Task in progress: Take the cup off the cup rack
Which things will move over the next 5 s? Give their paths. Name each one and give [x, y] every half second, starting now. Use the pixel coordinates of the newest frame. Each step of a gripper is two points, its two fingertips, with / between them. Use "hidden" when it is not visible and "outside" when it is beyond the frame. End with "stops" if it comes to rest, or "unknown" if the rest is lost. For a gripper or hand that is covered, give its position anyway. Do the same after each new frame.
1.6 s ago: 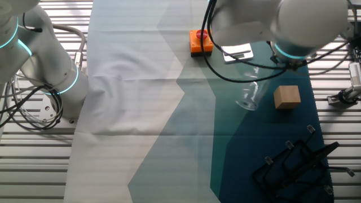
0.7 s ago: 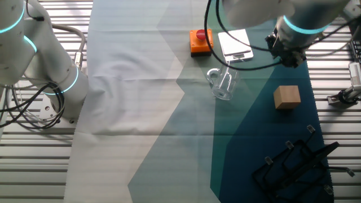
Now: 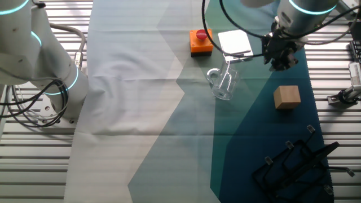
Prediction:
gripper: [265, 64]/[269, 69] [254, 64]/[257, 68] [248, 67]/[251, 71] [248, 67]/[251, 71] [248, 67]/[251, 71] [249, 67]/[252, 71] [249, 68]/[250, 70] [247, 67]/[252, 71] [243, 67]/[247, 71] [233, 61]/[237, 65] [228, 55]/[231, 59]

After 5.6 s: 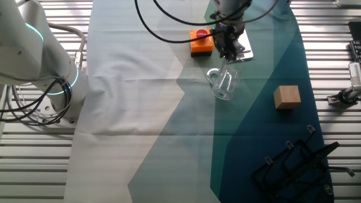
clear glass mug: [225, 80] [225, 80] [225, 80] [226, 80] [228, 80] [231, 80] stops

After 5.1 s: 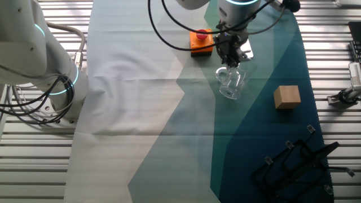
clear glass mug: [234, 79] [234, 79] [234, 79] [234, 79] [235, 79] [236, 79] [237, 79] [238, 79] [239, 79] stops

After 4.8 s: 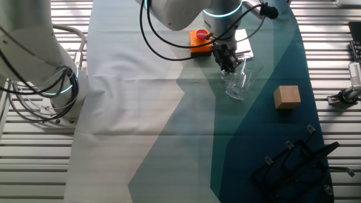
clear glass mug: [240, 78] [243, 78] [244, 78] [246, 78] [246, 78] [247, 78] [250, 77] [252, 73] [256, 67] [262, 63] [263, 61]
gripper: [225, 70]/[228, 74] [227, 70]/[231, 74] [228, 70]/[231, 74] [229, 71]/[232, 74] [229, 71]/[232, 74] [230, 71]/[232, 73] [232, 68]/[234, 70] [234, 65]/[237, 67] [238, 59]/[241, 61] [244, 54]/[246, 56] [244, 51]/[246, 53]

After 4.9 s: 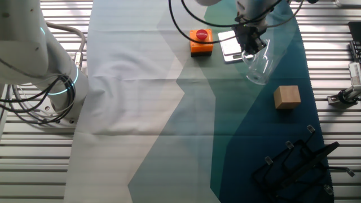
clear glass mug: [263, 61] [263, 61] [268, 59] [272, 58] [274, 58] [275, 58] [276, 58] [278, 56] [280, 55] stops
gripper: [244, 51]/[246, 53] [244, 50]/[246, 52] [249, 46]/[251, 49] [252, 46]/[254, 48] [252, 46]/[254, 49] [253, 46]/[255, 48] [254, 46]/[256, 49] [257, 44]/[259, 46] [260, 42]/[262, 44] stops

